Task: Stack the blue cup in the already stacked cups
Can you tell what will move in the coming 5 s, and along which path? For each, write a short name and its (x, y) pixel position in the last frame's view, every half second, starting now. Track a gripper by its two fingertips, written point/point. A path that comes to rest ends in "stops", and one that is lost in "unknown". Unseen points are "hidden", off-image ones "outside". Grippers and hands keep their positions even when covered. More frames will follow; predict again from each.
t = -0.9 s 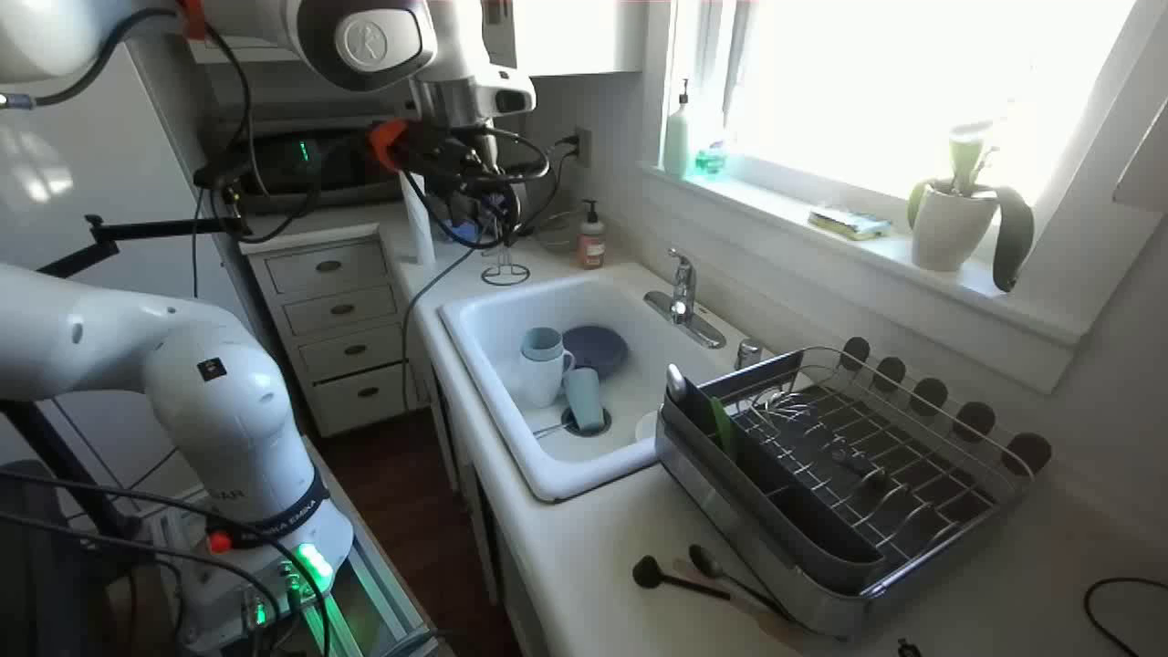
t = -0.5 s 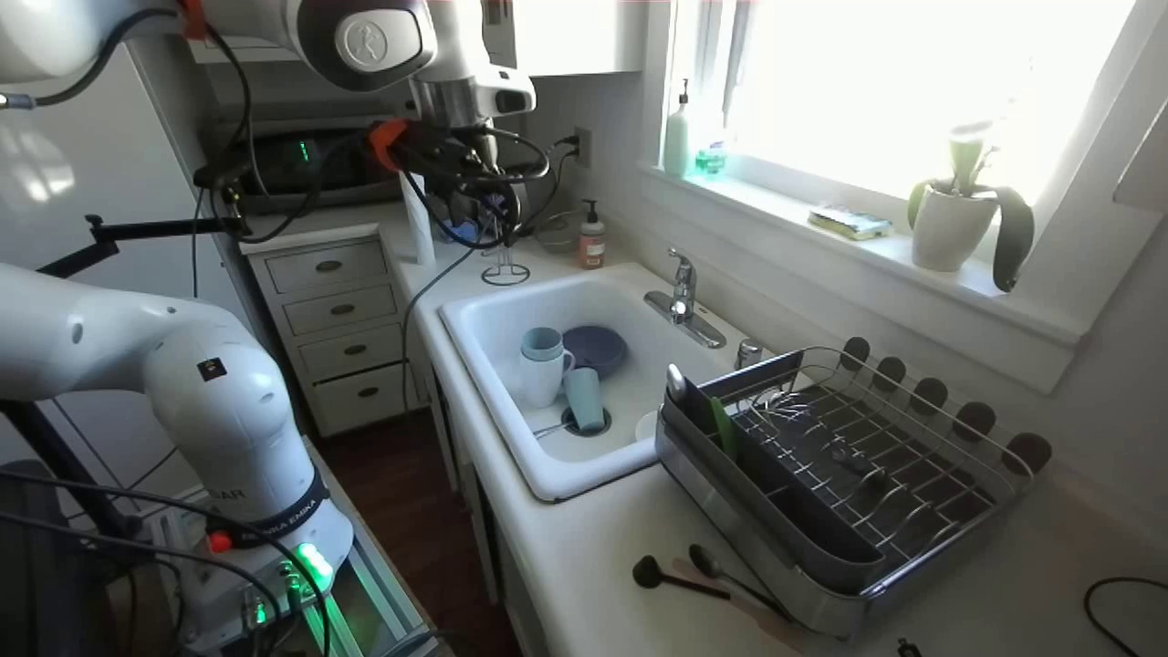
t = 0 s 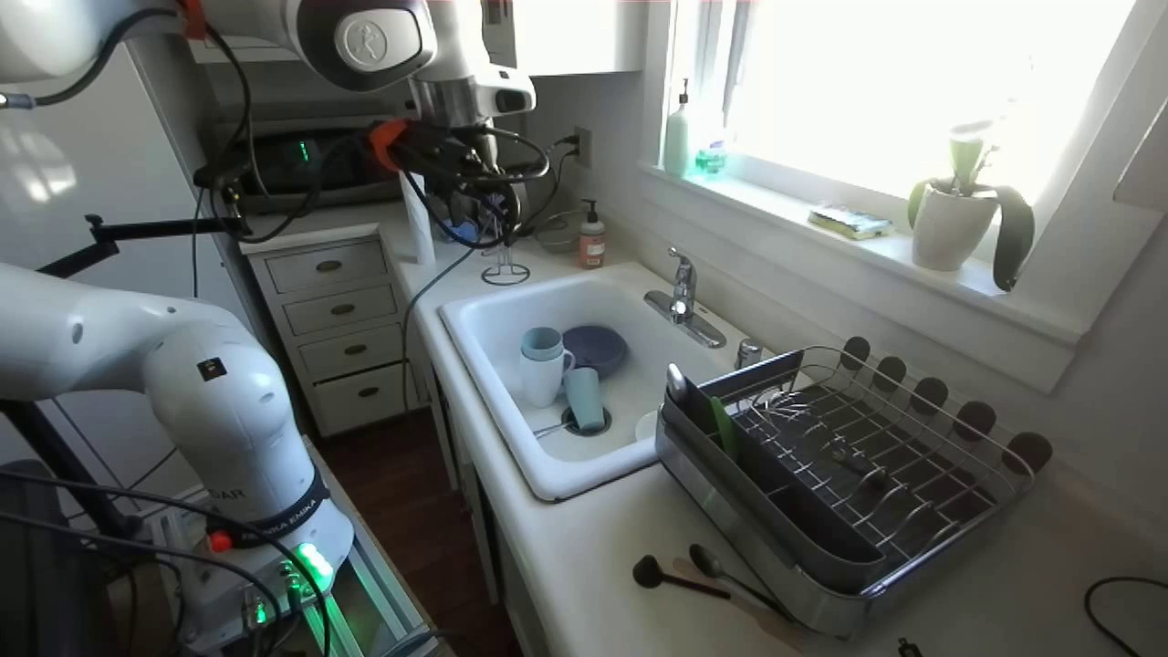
gripper: (512, 244)/(464, 226) (527, 253)/(484, 236) (533, 272)/(499, 255) (560, 307)/(535, 288) (585, 325)/(562, 305) (587, 326)/(564, 307) (599, 342)/(580, 322) (599, 356)/(580, 338) (598, 372)/(579, 355) (602, 381)/(584, 365) (598, 385)/(582, 371)

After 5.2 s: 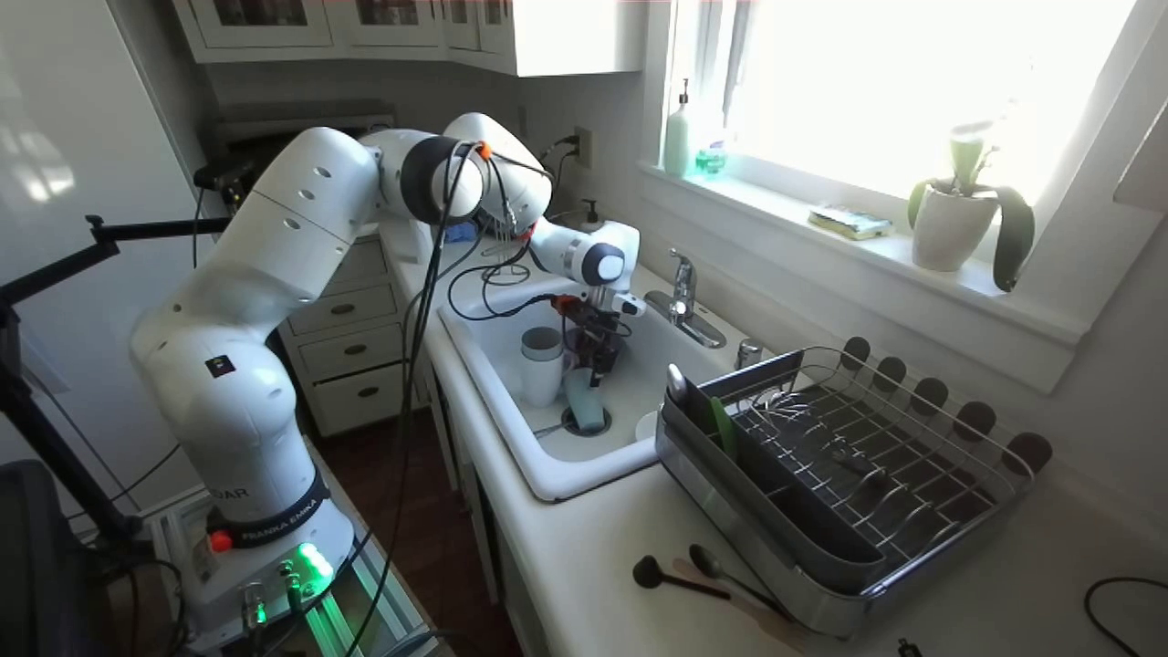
light blue plastic cup: (584, 398) (584, 394) (589, 380) (595, 364) (600, 309) (567, 290) (527, 277) (528, 294) (535, 305) (541, 323) (542, 347)
gripper: (594, 386)/(582, 376) (597, 385)/(593, 383) (593, 386)/(592, 385) (608, 358)/(606, 357) (615, 303)/(613, 302) (566, 263)/(563, 262) (541, 272)/(539, 271) (543, 290)/(540, 288) (550, 301)/(548, 299) (552, 319)/(550, 317) (561, 326)/(548, 314)

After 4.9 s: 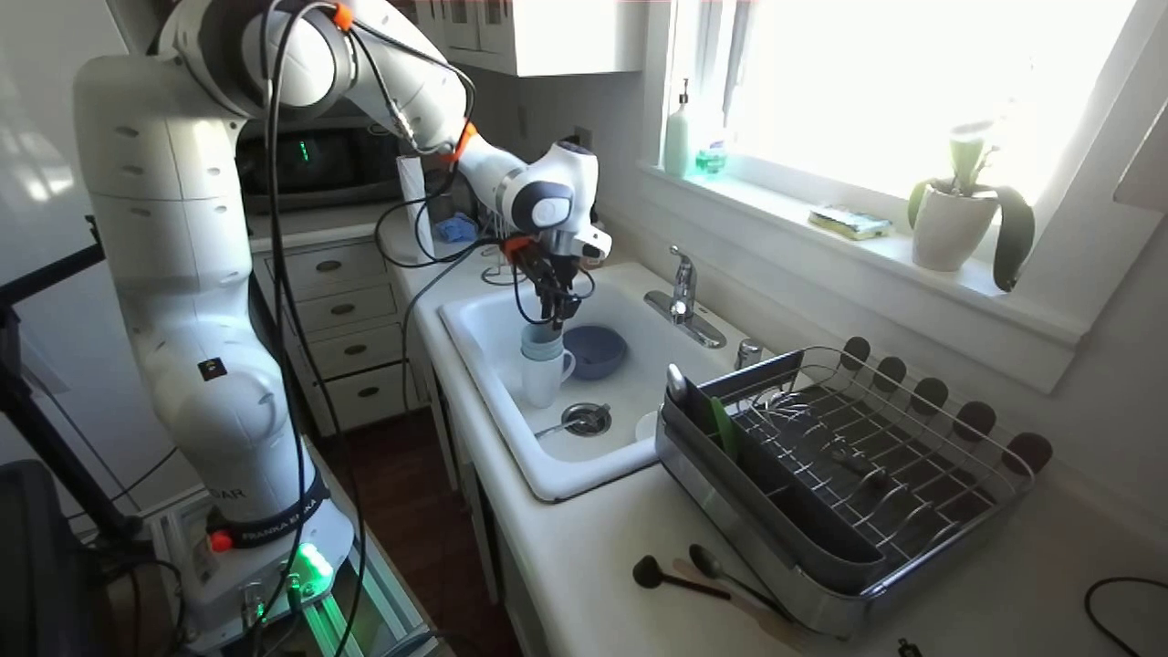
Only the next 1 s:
gripper: (557, 329)/(547, 319) (579, 314)/(557, 293) (606, 276)/(575, 263)

